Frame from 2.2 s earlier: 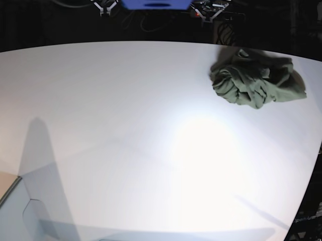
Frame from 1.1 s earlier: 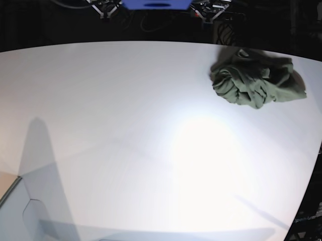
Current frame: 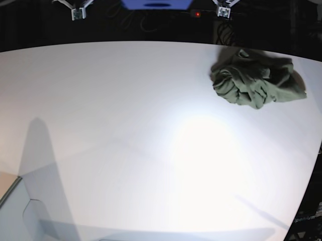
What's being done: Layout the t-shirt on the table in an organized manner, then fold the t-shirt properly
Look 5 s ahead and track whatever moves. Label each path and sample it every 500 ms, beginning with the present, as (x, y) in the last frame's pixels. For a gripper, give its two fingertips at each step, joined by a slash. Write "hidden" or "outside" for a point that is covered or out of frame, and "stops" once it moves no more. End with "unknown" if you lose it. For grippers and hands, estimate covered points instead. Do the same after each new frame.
green t-shirt: (256, 80) (256, 80) (256, 80) (256, 80) (257, 80) (249, 85) (215, 164) (189, 196) (180, 165) (177, 162) (176, 160)
robot's left gripper: (214, 4)/(214, 4) (244, 28)/(244, 28) (264, 25)/(264, 25) (272, 19)/(272, 19) (272, 19)/(272, 19) (273, 23)/(273, 23) (296, 28)/(296, 28) (302, 44)/(302, 44) (299, 72)/(299, 72) (257, 141)/(253, 145) (223, 146)/(217, 149)
robot's right gripper: (88, 14)/(88, 14) (94, 69)/(94, 69) (188, 78)/(181, 83) (234, 68)/(223, 79) (241, 72)/(231, 82) (237, 103)/(237, 104) (226, 229)/(225, 229) (206, 235)/(206, 236) (161, 171)/(161, 172) (137, 136)/(137, 137) (134, 129)/(134, 129)

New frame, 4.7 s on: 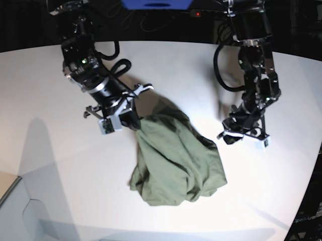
green t-shirt: (176, 161) (175, 159) (174, 157) (209, 151) (233, 160) (249, 184) (252, 190) (238, 187) (205, 174) (174, 162) (174, 162)
robot's left gripper: (233, 141)/(228, 144) (224, 150)/(212, 156) (201, 150)/(198, 151) (248, 172)/(247, 172) (255, 207)/(254, 208) outside outside outside (113, 189)/(100, 188) (226, 157)/(216, 160) (245, 137)/(236, 142)
robot's right gripper: (138, 129)/(138, 130) (132, 126)/(131, 126) (129, 125)/(129, 125) (92, 154)/(91, 154) (98, 148)/(97, 148) (56, 128)/(56, 128) (48, 116)/(47, 116) (32, 106)/(32, 106) (29, 97)/(28, 97) (35, 101)/(35, 100) (46, 104)/(46, 104)

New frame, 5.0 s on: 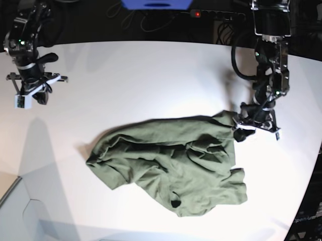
green t-shirt: (174, 162) (174, 162) (174, 163) (175, 164) (181, 160) (204, 144) (210, 139) stops
robot's left gripper: (245, 137)/(236, 142) (244, 138)/(237, 143) (244, 139)/(237, 144) (242, 146)/(242, 146) (265, 149)/(264, 150) (294, 105)/(294, 105) (293, 99)/(293, 99) stops
robot's right gripper: (46, 104)/(46, 104) (49, 100)/(48, 100) (47, 104)/(47, 103) (47, 107)/(47, 107) (43, 116)/(42, 116) (104, 142)/(96, 145) (136, 154)/(123, 158) (148, 144)/(134, 149) (142, 138)/(137, 140) (139, 146)/(137, 146) (135, 139)/(128, 142)

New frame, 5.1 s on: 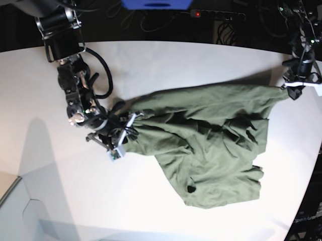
green t-shirt: (208, 139) (208, 139) (206, 142) (201, 158) (196, 173) (153, 203) (149, 192) (151, 177) (172, 148) (181, 131) (179, 127)
robot's left gripper: (293, 100)/(293, 100) (293, 100)/(293, 100) (293, 100)/(292, 100) (309, 144)/(309, 145) (304, 228)/(303, 229) outside outside (289, 220)/(289, 220) (290, 127)/(290, 128) (306, 125)/(306, 125) (294, 112)/(289, 118)
robot's right gripper: (135, 139)/(128, 142) (130, 140)/(128, 141) (121, 145)/(121, 146) (82, 185)/(81, 185) (59, 231)/(58, 231) outside outside (33, 195)/(31, 195) (78, 119)/(77, 119) (102, 75)/(101, 75) (88, 69)/(79, 69)

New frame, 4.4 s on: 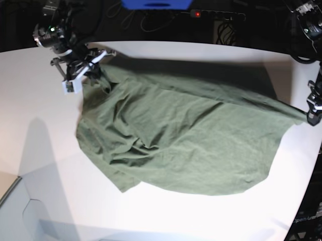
green t-shirt: (181, 132) (179, 128) (177, 124) (177, 123) (183, 119) (190, 116) (192, 115) (192, 113) stops
robot's left gripper: (313, 125)/(312, 126) (296, 117)/(293, 121) (320, 121)/(318, 129) (241, 150)/(238, 158) (252, 146)/(247, 152) (268, 134)/(262, 140) (256, 145)/(250, 151) (258, 137)/(253, 144) (259, 138)/(254, 145) (267, 138)/(262, 145) (266, 140)/(260, 146)
robot's right gripper: (98, 78)/(97, 79) (93, 69)/(86, 70) (50, 73)/(41, 71) (91, 89)/(81, 90) (99, 69)/(96, 69) (113, 43)/(112, 43) (104, 103)/(104, 103) (100, 75)/(99, 76) (102, 49)/(101, 50) (60, 62)/(59, 63) (89, 128)/(88, 128)

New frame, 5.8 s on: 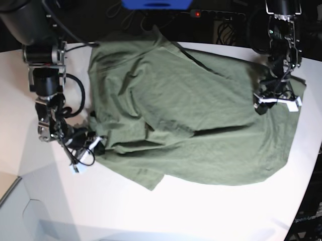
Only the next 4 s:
green t-shirt: (191, 112) (190, 113) (189, 114) (187, 114) (182, 115) (182, 115) (182, 115) (179, 118) (166, 122)
robot's left gripper: (264, 109)/(258, 115) (254, 111)/(248, 116) (258, 113)/(251, 118) (258, 116)/(251, 121) (257, 127)/(250, 132) (261, 120)/(254, 125) (289, 121)/(281, 130) (288, 113)/(280, 122) (278, 117)/(270, 125)
robot's right gripper: (102, 151)/(101, 151) (99, 200)/(99, 200) (106, 153)/(106, 153) (103, 154)/(102, 154) (87, 198)/(87, 198) (78, 152)/(74, 153) (90, 120)/(78, 122) (90, 132)/(81, 132) (78, 164)/(69, 162)

